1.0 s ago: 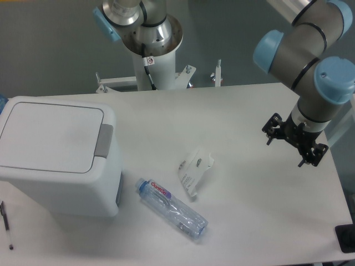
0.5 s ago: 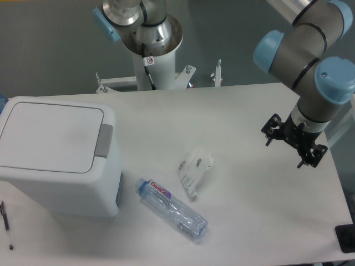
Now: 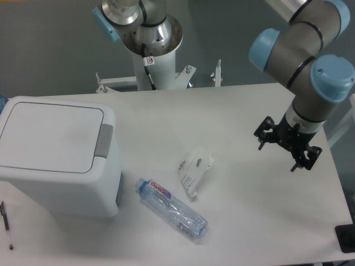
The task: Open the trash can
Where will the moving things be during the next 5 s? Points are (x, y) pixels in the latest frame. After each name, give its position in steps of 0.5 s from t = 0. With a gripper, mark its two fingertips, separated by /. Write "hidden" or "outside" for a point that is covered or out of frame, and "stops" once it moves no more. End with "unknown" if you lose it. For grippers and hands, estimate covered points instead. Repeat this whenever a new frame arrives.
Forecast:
white trash can lid: (50, 137) (50, 137) (50, 137) (50, 137) (50, 137) (50, 137) (50, 137) (50, 137) (50, 137) (50, 137) (34, 126)
gripper: (293, 167)/(264, 147) (275, 180)/(240, 166) (252, 180)/(213, 172) (206, 180)/(167, 174) (172, 174)/(132, 165) (159, 159)/(118, 149) (149, 150)/(108, 141) (143, 150)/(102, 140) (147, 152)/(106, 142) (148, 153)/(108, 144) (148, 154)/(109, 144)

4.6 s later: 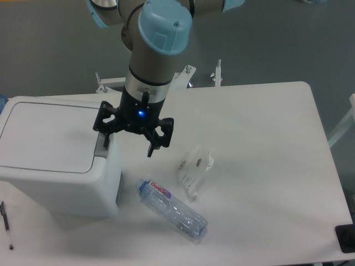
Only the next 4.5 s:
white trash can lid: (50, 137) (32, 125) (14, 113) (6, 109) stops
gripper: (148, 153)/(108, 144) (148, 154)/(109, 144) (149, 154)/(109, 145) (154, 153)/(114, 145) (202, 153)/(161, 145) (249, 157)/(211, 145) (276, 157)/(242, 140) (287, 163)/(257, 142) (297, 165)/(268, 144) (300, 159)/(271, 139)

